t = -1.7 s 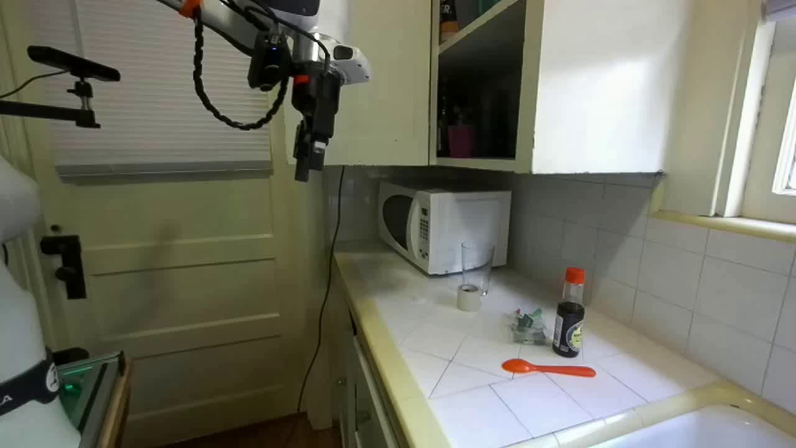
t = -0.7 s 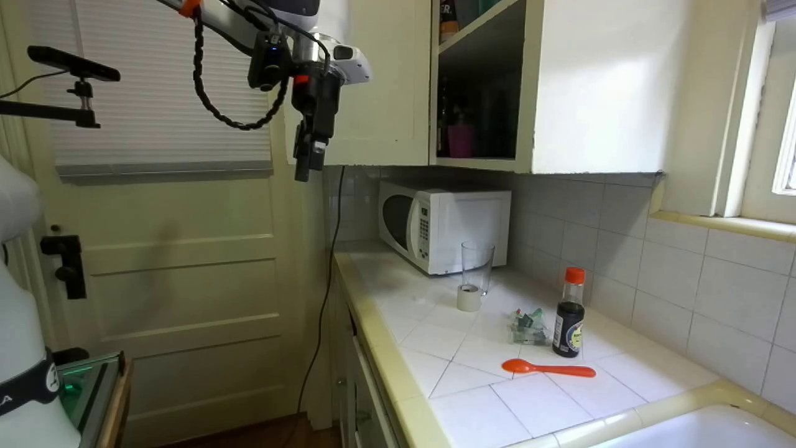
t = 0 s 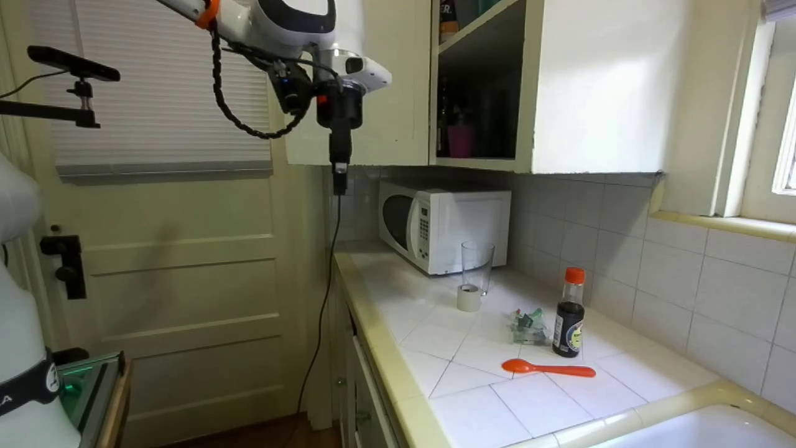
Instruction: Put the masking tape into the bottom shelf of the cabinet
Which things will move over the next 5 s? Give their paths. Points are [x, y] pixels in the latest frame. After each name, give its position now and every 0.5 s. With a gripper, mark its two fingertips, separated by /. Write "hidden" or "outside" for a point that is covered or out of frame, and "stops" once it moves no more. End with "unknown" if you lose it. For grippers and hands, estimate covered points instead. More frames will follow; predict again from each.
gripper: [342, 190]/[341, 196] [370, 243]/[369, 239] [379, 241]/[377, 236] [437, 268]/[433, 252] [436, 307]/[428, 291] [443, 302]/[433, 286] [461, 302]/[440, 289] [479, 296]/[453, 289] [488, 302]/[463, 295] [484, 300]/[460, 292] [487, 302]/[466, 292]

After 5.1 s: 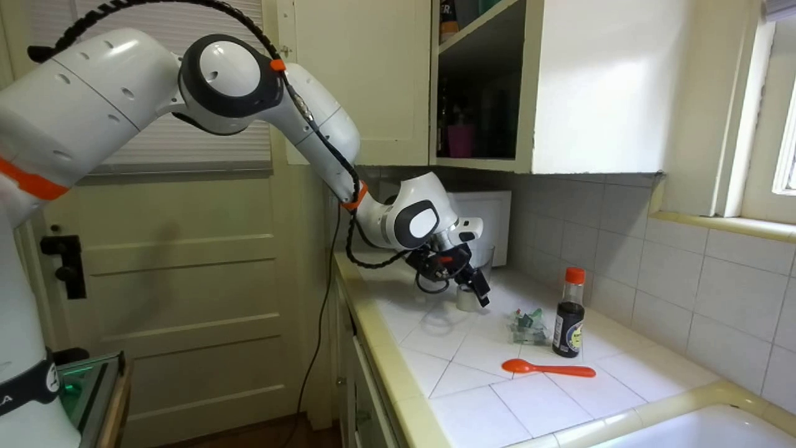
roll of masking tape: [469, 297] [453, 281] [436, 264] [424, 230] [412, 191] [421, 163] [449, 132] [480, 140] [493, 144] stops
gripper: [486, 304]/[468, 293] [477, 304]/[466, 296] [448, 272]/[436, 264] [438, 240]/[425, 235] [426, 199]/[414, 196] [439, 165]/[427, 166] [466, 136]/[453, 139] [499, 141]/[485, 144] [514, 147]/[499, 149] [513, 134]/[491, 137] [493, 100]/[473, 108]

